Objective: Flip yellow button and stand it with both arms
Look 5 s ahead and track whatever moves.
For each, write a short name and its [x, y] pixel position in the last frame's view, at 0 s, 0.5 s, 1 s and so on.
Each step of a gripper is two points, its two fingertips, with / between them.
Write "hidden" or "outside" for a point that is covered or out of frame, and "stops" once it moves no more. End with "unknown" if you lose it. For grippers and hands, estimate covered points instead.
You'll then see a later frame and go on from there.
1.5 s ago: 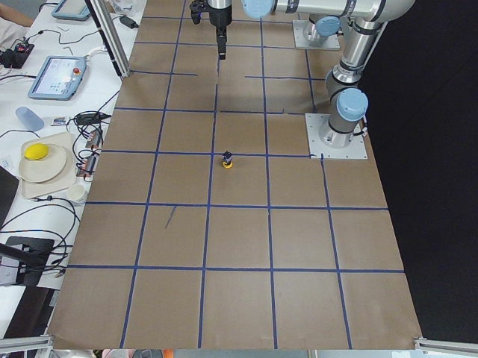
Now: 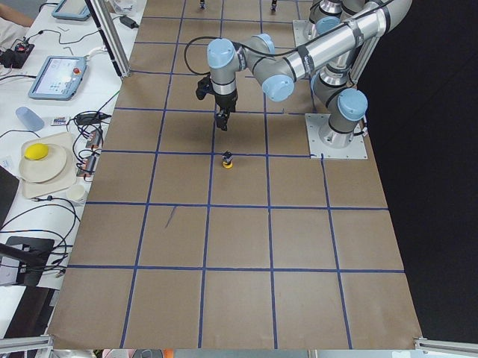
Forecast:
yellow and black push button: [227, 160] [227, 160] [227, 160] [227, 160] [227, 155] [226, 128] [225, 101] [230, 51] [236, 5] hidden hidden
robot's left gripper: [225, 130]/[232, 112] [221, 156]/[232, 140] [221, 164]/[233, 150] [222, 167]/[234, 153] [224, 163]/[229, 156] [220, 149]/[225, 142] [223, 108]/[226, 99] [230, 55]/[231, 45] [233, 16]/[233, 6] [236, 0]/outside outside

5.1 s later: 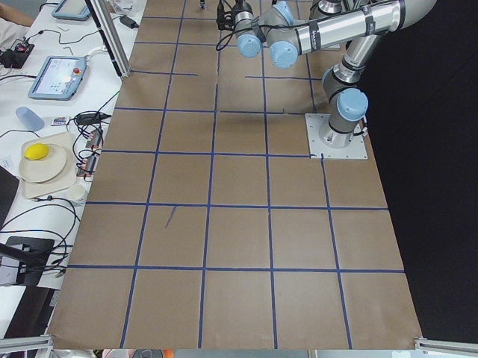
robot's left gripper: outside outside outside outside outside outside [238, 3]/outside [238, 21]/outside [232, 49]/[233, 26] [225, 61]/[226, 42] [224, 58]/[227, 43]

